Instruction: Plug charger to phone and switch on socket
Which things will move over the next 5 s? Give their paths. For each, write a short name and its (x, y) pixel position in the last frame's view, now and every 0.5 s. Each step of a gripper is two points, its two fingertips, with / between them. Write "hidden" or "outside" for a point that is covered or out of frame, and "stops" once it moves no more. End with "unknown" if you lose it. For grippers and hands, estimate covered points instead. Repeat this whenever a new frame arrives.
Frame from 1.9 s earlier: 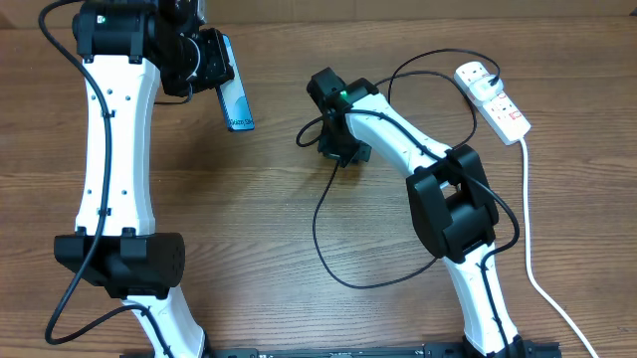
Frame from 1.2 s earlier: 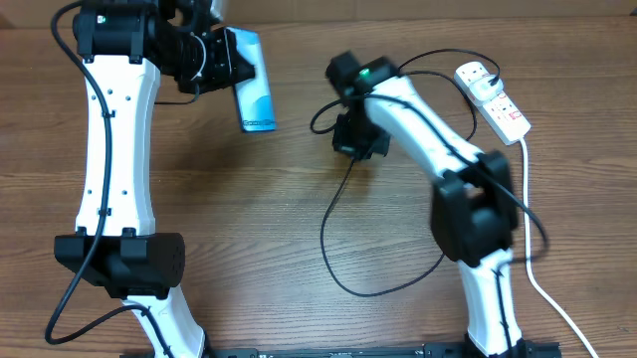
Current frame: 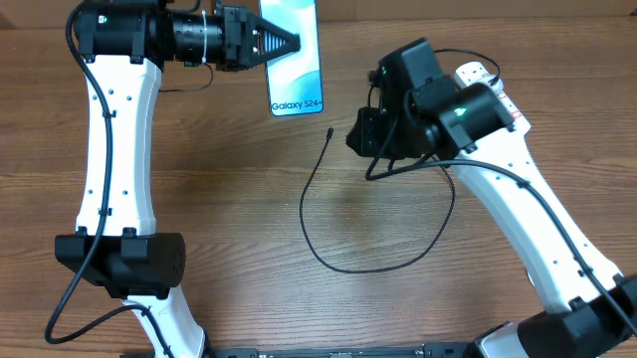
Galaxy S24+ phone: (292, 50) (239, 76) (231, 86) (231, 87) (231, 87) (236, 87) (246, 86) (274, 66) (276, 57) (277, 51) (276, 51)
robot's left gripper: (292, 44)/(292, 44) (236, 69)/(236, 69) (228, 78)/(228, 78) (228, 80)/(228, 80) (228, 80)/(228, 80) (228, 81)/(228, 81) (251, 78)/(251, 78) (280, 43)/(280, 43) stops
robot's right gripper: (351, 141)/(366, 142) (323, 131)/(361, 137) (327, 127)/(347, 132) (326, 142)/(340, 145) (339, 139)/(347, 141) (338, 140)/(338, 140) (335, 140)/(335, 140) (331, 162)/(331, 162) (312, 163)/(312, 163) (304, 160)/(304, 160) (298, 151)/(298, 151)

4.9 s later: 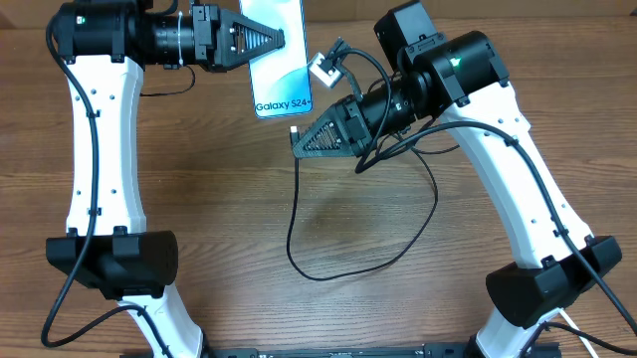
Galaxy S24+ phone: (276, 51) (275, 50) (274, 49) (274, 49) (274, 48) (274, 48) (272, 46) (251, 53) (231, 64) (225, 70) (224, 70)
black charging cable: (383, 169) (382, 167) (380, 165) (379, 164) (379, 164) (378, 164) (377, 163) (383, 160) (389, 163) (395, 172) (403, 177)
robot's left gripper: (280, 38)/(280, 38) (280, 38)/(280, 38) (280, 38)/(280, 38) (279, 37)/(279, 37) (280, 36)/(280, 36) (279, 35)/(279, 35) (277, 34)/(277, 34) (254, 33)/(254, 33) (231, 57)/(231, 57) (226, 61)/(226, 61) (226, 62)/(226, 62)
robot's right gripper: (298, 153)/(298, 153) (296, 148)/(296, 148) (294, 142)/(294, 142) (293, 137)/(293, 137) (294, 138)/(294, 138) (292, 137)/(292, 137) (289, 135)/(289, 135) (306, 122)/(306, 122) (352, 119)/(352, 119) (376, 165)/(376, 165) (414, 182)/(414, 182)

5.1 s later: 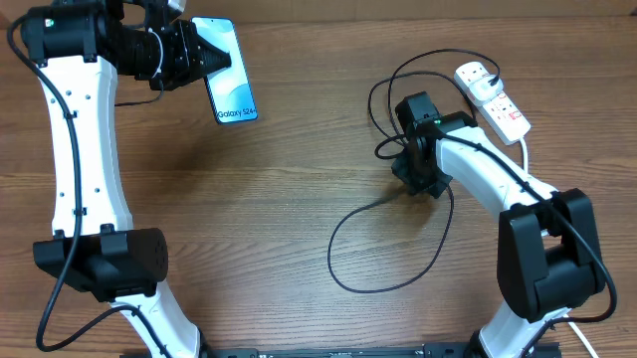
Galaxy S24+ phone: (224, 71) (224, 71) (226, 72) (226, 72) (226, 73) (226, 73) (232, 73) (257, 66) (282, 60) (284, 61) (301, 67)
black charging cable: (405, 178) (408, 189) (407, 186) (407, 186) (407, 186) (407, 186) (406, 185) (400, 181) (394, 177) stops
robot's left gripper: (226, 62)/(226, 62) (226, 62)/(226, 62) (228, 62)/(228, 62) (228, 62)/(228, 62) (228, 63)/(228, 63) (228, 64)/(228, 64) (229, 66)/(230, 66) (260, 47)/(260, 47) (285, 48)/(285, 48) (291, 50)/(291, 50) (306, 55)/(306, 55)
robot's right gripper: (416, 184)/(416, 184) (406, 204)/(420, 211) (399, 185)/(419, 195) (383, 177)/(403, 188) (383, 189)/(400, 199) (386, 194)/(387, 194) (382, 191)/(382, 191) (336, 159)/(336, 159) (320, 175)/(320, 175) (315, 174)/(315, 174) (314, 173)/(314, 173)

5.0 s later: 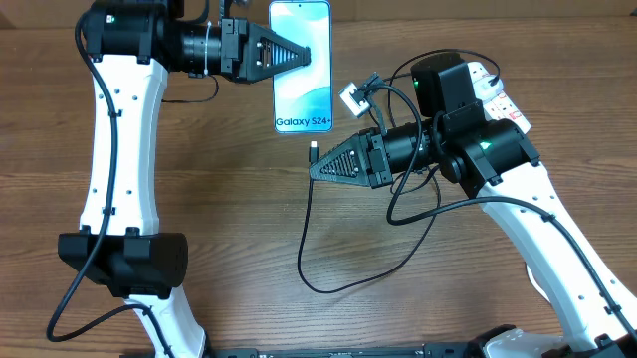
robot's right gripper: (314, 173)/(314, 173) (312, 168)/(312, 168) (307, 171)/(307, 171) (306, 168)/(306, 168) (304, 166)/(304, 166) stops

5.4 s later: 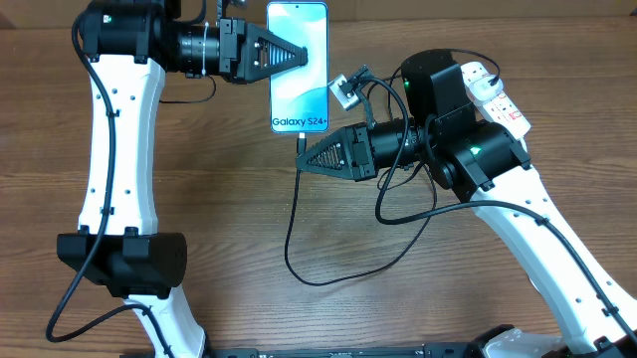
robot's left gripper: (304, 55)/(304, 55) (305, 56)/(305, 56) (306, 56)/(306, 56) (306, 56)/(306, 56) (306, 56)/(306, 56) (306, 56)/(306, 56) (306, 55)/(306, 55) (306, 55)/(306, 55) (306, 55)/(306, 55) (306, 49)/(306, 49) (299, 44)/(299, 43)

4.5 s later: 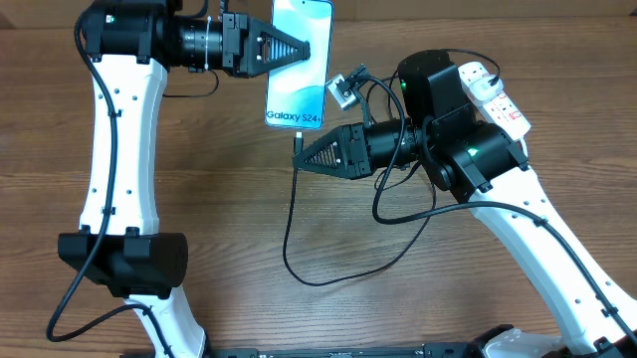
Galaxy S24+ phone: (299, 63) (294, 54) (296, 53) (298, 54) (299, 54) (299, 54) (299, 55) (299, 57) (299, 62) (289, 68) (277, 73)
robot's left gripper: (306, 49)/(306, 49) (299, 44)/(299, 43) (301, 45)/(301, 45) (305, 46)/(305, 46) (305, 45)/(305, 45) (306, 45)/(306, 45) (306, 45)/(306, 45) (306, 46)/(306, 46) (306, 53)/(306, 53) (308, 57)/(308, 57) (282, 64)/(282, 64)
robot's right gripper: (298, 163)/(298, 163) (298, 161)/(298, 161) (297, 155)/(297, 155) (292, 152)/(292, 152) (292, 151)/(292, 151) (294, 152)/(294, 152) (295, 151)/(295, 151) (295, 151)/(295, 151) (296, 153)/(296, 153) (293, 144)/(307, 145) (308, 143)/(338, 153)

